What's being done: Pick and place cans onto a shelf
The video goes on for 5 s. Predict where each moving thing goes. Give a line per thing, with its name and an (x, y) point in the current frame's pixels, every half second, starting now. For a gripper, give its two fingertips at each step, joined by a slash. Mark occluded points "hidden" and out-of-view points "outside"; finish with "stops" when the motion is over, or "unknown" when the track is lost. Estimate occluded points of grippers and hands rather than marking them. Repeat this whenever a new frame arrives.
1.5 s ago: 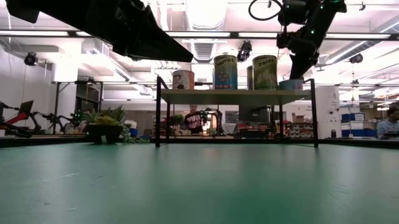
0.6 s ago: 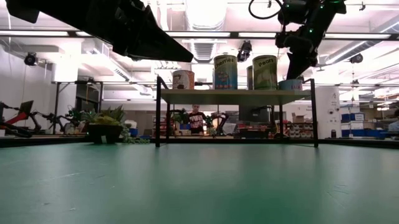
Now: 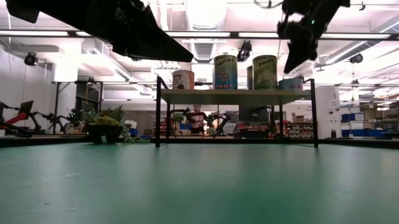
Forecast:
robot's left gripper: (187, 55)/(187, 55) (177, 7)/(177, 7) (169, 7)/(169, 7) (147, 30)/(147, 30) (130, 36)/(130, 36) (129, 43)/(129, 43) (114, 47)/(114, 47) (117, 52)/(117, 52) (133, 41)/(133, 41) outside outside
robot's right gripper: (286, 72)/(286, 72) (292, 32)/(292, 32) (301, 25)/(300, 25) (300, 31)/(300, 31) (305, 48)/(305, 49) (315, 41)/(315, 41) (317, 40)/(317, 40) (313, 45)/(313, 45) stops

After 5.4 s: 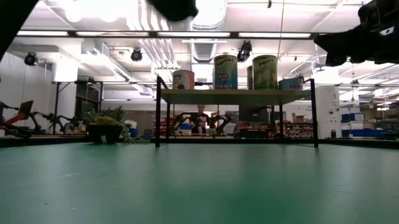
robot's left gripper: outside (323, 90)/(323, 90) (287, 68)/(287, 68) outside (100, 60)/(100, 60) (105, 66)/(105, 66) (107, 29)/(107, 29) outside outside (103, 58)/(103, 58) (103, 57)/(103, 57)
robot's right gripper: (313, 50)/(313, 50) (313, 50)/(313, 50) (313, 50)/(313, 50) (313, 50)/(312, 50) (313, 51)/(313, 51) (312, 60)/(312, 60) (312, 60)/(312, 60) (312, 60)/(312, 60) (312, 60)/(312, 60) (312, 77)/(312, 77) (313, 85)/(313, 85)

